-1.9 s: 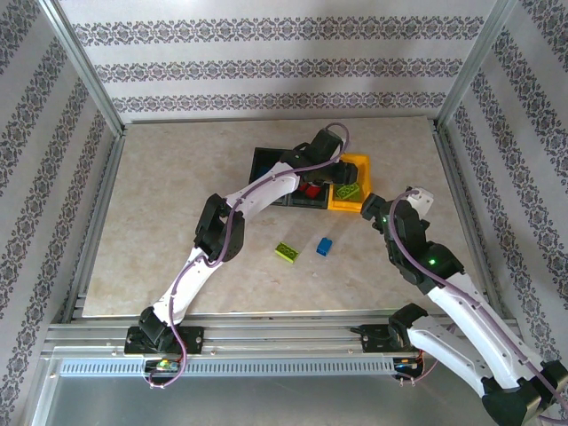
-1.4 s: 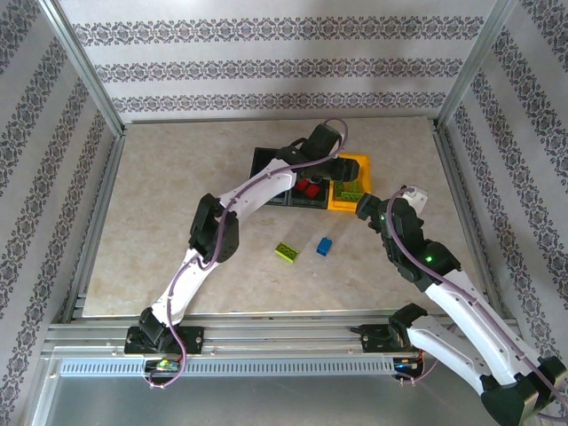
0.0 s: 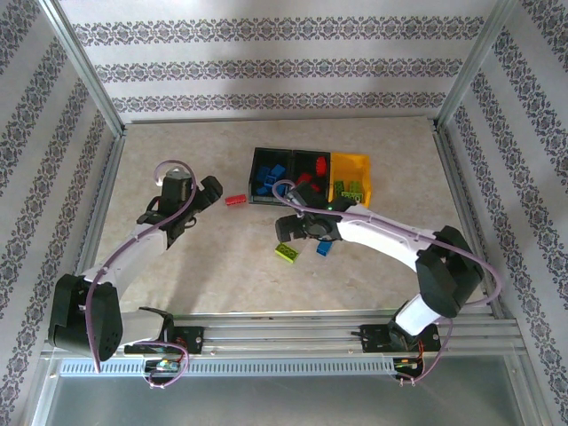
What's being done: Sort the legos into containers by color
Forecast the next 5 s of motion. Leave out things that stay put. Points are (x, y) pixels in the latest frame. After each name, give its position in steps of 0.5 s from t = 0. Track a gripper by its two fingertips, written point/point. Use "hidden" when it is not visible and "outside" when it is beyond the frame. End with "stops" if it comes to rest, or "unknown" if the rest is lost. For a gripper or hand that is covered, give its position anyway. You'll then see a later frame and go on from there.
lime green lego brick: (287, 252) (287, 252) (287, 252) (287, 252) (288, 250) hidden hidden (349, 176) stops
robot's left gripper: (190, 202)/(214, 185) (186, 208)/(211, 192) (185, 209)/(210, 192) (184, 209)/(209, 192) (184, 209)/(209, 192) (183, 210)/(208, 194) (182, 211)/(207, 195) (182, 211)/(207, 194) (181, 211)/(206, 195) (182, 212)/(208, 196) (193, 205)/(218, 193)
robot's right gripper: (284, 231)/(313, 226) (277, 249)/(300, 239) (278, 255)/(298, 245) (281, 258)/(296, 249) (282, 256)/(291, 250) (290, 223)/(300, 219) (331, 185)/(342, 184) (341, 175)/(352, 174) (343, 174)/(354, 172) (343, 175)/(358, 173) (340, 173)/(371, 172)

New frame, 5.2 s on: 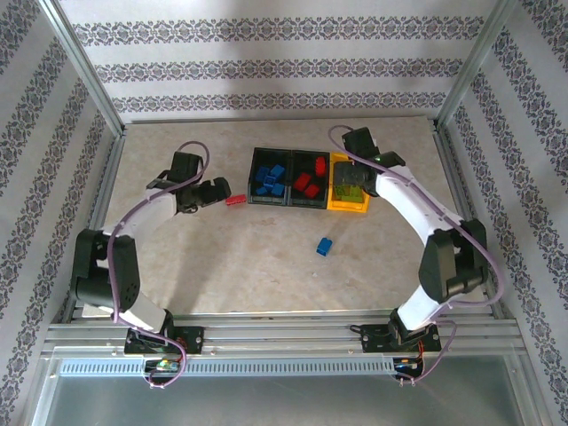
red lego brick: (235, 201) (235, 201) hidden hidden hidden hidden (258, 169) (280, 173) (303, 177) (317, 180) (318, 180)
robot's left gripper: (199, 201)/(225, 192) (208, 198)/(235, 202) (214, 197)/(237, 207) (221, 195)/(237, 204) (227, 198)/(233, 201) (224, 195)/(230, 197) (251, 181)/(257, 183) (301, 181)/(307, 184) (312, 178)/(319, 180) (310, 179)/(320, 182) (306, 175)/(324, 181)
robot's right gripper: (344, 176)/(376, 177) (353, 177)/(386, 182) (355, 179)/(388, 185) (355, 179)/(389, 185) (354, 179)/(388, 185) (353, 180)/(386, 187) (351, 184)/(384, 192) (355, 187)/(388, 195) (358, 189)/(391, 198) stops

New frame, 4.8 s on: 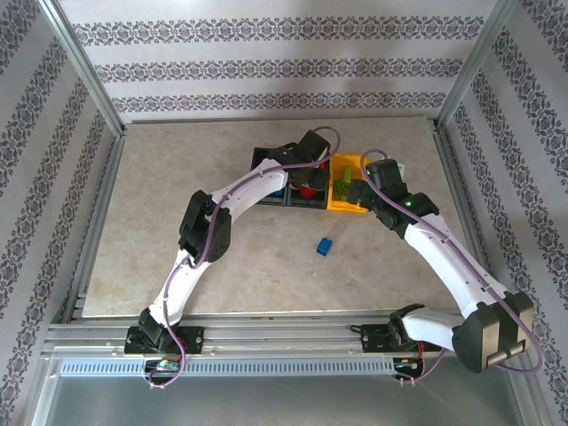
robot's left gripper: (308, 177)/(322, 182) (298, 184)/(326, 195) (299, 218)/(325, 234) (311, 228)/(333, 243) (313, 238)/(328, 249) (313, 242)/(325, 250) (313, 242)/(321, 248) (278, 230)/(286, 233) (248, 196)/(258, 197) (260, 166)/(270, 167) (265, 162)/(274, 164)
robot's right gripper: (358, 190)/(391, 199) (359, 190)/(392, 199) (364, 192)/(397, 202) (381, 198)/(413, 211) stops

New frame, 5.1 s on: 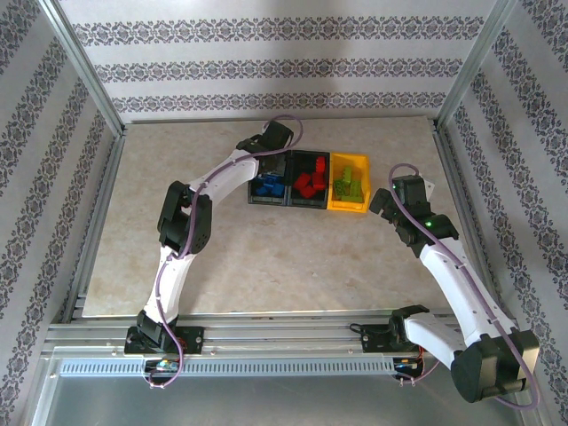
robot's left gripper: (264, 163)/(274, 165) (261, 162)/(275, 165) (241, 152)/(262, 155) (186, 173)/(220, 170) (139, 206)/(172, 194) (137, 212)/(168, 199) (149, 198)/(180, 192) (152, 189)/(184, 188) (154, 190)/(186, 190) (162, 200)/(193, 200) (173, 201)/(203, 204)
robot's right gripper: (383, 199)/(415, 215) (383, 199)/(415, 215) (387, 200)/(419, 216) (392, 201)/(422, 218) (392, 202)/(422, 219) (391, 203)/(422, 217) (388, 195)/(421, 203) (387, 191)/(420, 198) (385, 193)/(418, 201) (385, 200)/(417, 207) (382, 200)/(414, 206)

